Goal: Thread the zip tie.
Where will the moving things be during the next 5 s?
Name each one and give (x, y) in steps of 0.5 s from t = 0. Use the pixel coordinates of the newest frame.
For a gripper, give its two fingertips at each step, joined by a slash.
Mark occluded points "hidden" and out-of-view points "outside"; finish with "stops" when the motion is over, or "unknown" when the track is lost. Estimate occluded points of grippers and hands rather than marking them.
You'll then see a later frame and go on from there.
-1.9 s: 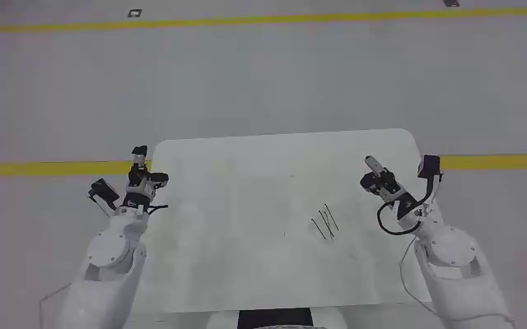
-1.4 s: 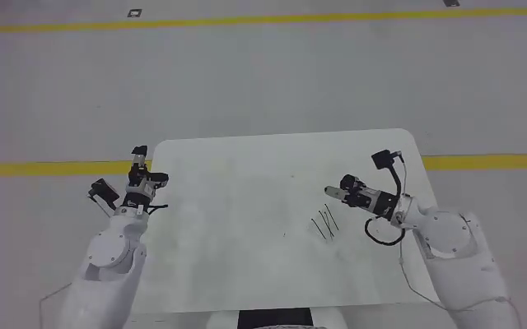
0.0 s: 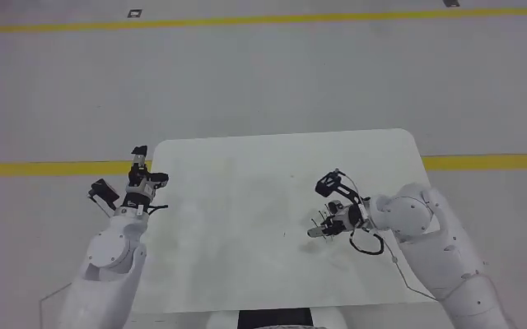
right gripper: (309, 234)/(330, 206) (309, 235)/(334, 210) (308, 240)/(333, 214) (316, 236)/(331, 215) (323, 231)/(329, 216) (327, 228)/(326, 216) (325, 225)/(326, 214) (325, 224)/(326, 214) (324, 222)/(324, 216) (322, 215)/(323, 212) (321, 211)/(323, 209)

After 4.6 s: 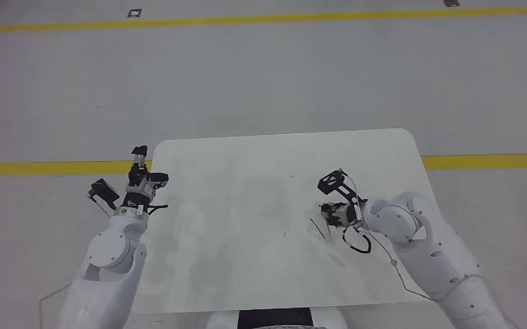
black zip tie: (324, 218) (324, 215) (317, 211) (297, 204) (296, 202) (306, 186) (308, 177) (310, 168) (311, 162) stops
left gripper: (142, 147)/(166, 177) (142, 147)/(166, 177) (144, 147)/(168, 177) (167, 147)/(188, 178) (167, 147)/(188, 178) (191, 142)/(199, 163) (204, 140)/(222, 157) (218, 138)/(245, 151) (231, 138)/(264, 153) (243, 141)/(276, 166) (256, 144)/(289, 178)
right gripper: (322, 214)/(323, 211) (321, 211)/(323, 208) (315, 207)/(317, 205) (296, 198)/(298, 200) (295, 196)/(297, 198) (306, 181)/(307, 186) (308, 172)/(309, 177) (311, 164)/(311, 169) (312, 159)/(311, 164) stops

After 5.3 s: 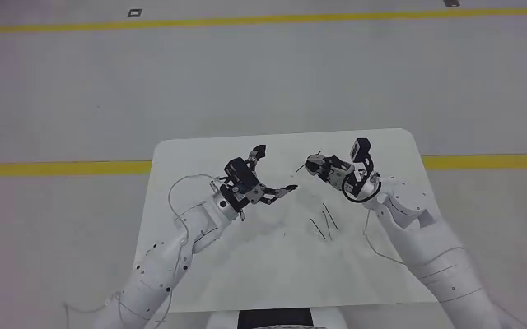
black zip tie: (308, 162) (308, 162) (308, 162) (308, 162) (308, 162) (308, 162) (308, 162) (307, 161) (302, 156) (297, 153) (288, 146)
left gripper: (263, 146)/(296, 186) (273, 151)/(307, 187) (277, 159)/(311, 188) (273, 161)/(306, 183) (260, 151)/(297, 180) (261, 145)/(292, 179) (269, 137)/(290, 173) (271, 136)/(288, 172) (268, 129)/(283, 167) (270, 127)/(284, 166) (272, 127)/(285, 164)
right gripper: (308, 160)/(307, 164) (308, 160)/(307, 164) (308, 160)/(307, 164) (308, 160)/(307, 164) (308, 160)/(307, 164) (308, 160)/(307, 164) (308, 160)/(307, 164) (307, 158)/(306, 163) (302, 153)/(300, 158) (297, 151)/(296, 156) (289, 144)/(288, 149)

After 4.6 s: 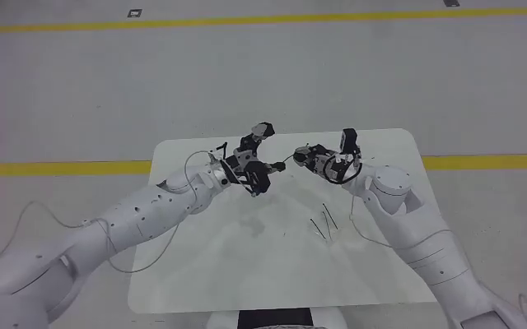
black zip tie: (296, 153) (287, 145) (285, 142) (285, 143) (285, 143) (285, 143) (284, 144) (284, 144) (283, 145) (283, 148) (279, 159)
left gripper: (270, 127)/(284, 165) (272, 127)/(285, 164) (277, 134)/(285, 158) (279, 139)/(284, 155) (280, 143)/(283, 153) (282, 147)/(282, 151) (281, 148)/(282, 151) (280, 148)/(281, 151) (279, 148)/(279, 151) (278, 151)/(278, 154) (273, 161)/(273, 164)
right gripper: (296, 151)/(295, 155) (287, 142)/(286, 147) (285, 140)/(283, 145) (285, 140)/(284, 145) (285, 140)/(284, 145) (286, 140)/(284, 145) (285, 141)/(283, 145) (285, 141)/(283, 146) (284, 139)/(283, 148) (291, 127)/(292, 157) (311, 125)/(311, 157)

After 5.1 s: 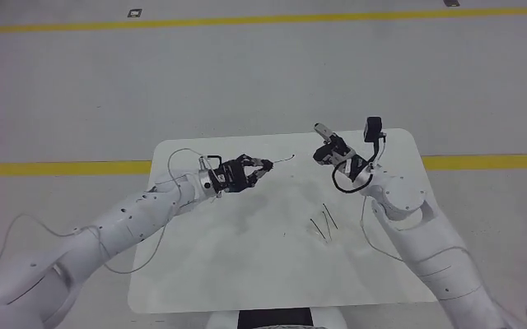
black zip tie: (278, 161) (277, 164) (276, 168) (280, 172) (284, 175) (284, 177) (281, 177) stops
left gripper: (272, 164)/(272, 166) (272, 165)/(272, 168) (269, 169)/(270, 171) (273, 173)/(275, 176) (278, 177)/(279, 180) (277, 179)/(278, 182) (273, 180)/(274, 183) (268, 181)/(270, 184) stops
right gripper: (315, 125)/(315, 156) (315, 127)/(316, 157) (315, 126)/(316, 157) (315, 126)/(316, 157) (315, 126)/(316, 157) (315, 126)/(316, 157) (315, 126)/(316, 157) (315, 126)/(316, 157) (315, 134)/(314, 164) (315, 148)/(311, 176) (313, 159)/(307, 184)

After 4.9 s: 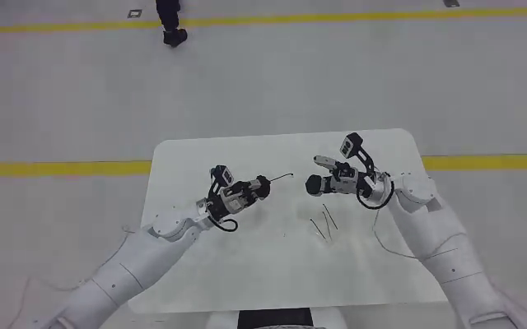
right gripper: (315, 159)/(308, 185) (306, 162)/(301, 182) (298, 165)/(295, 179) (289, 169)/(288, 176) (288, 169)/(288, 175) (288, 169)/(288, 174) (288, 170)/(288, 174) stops

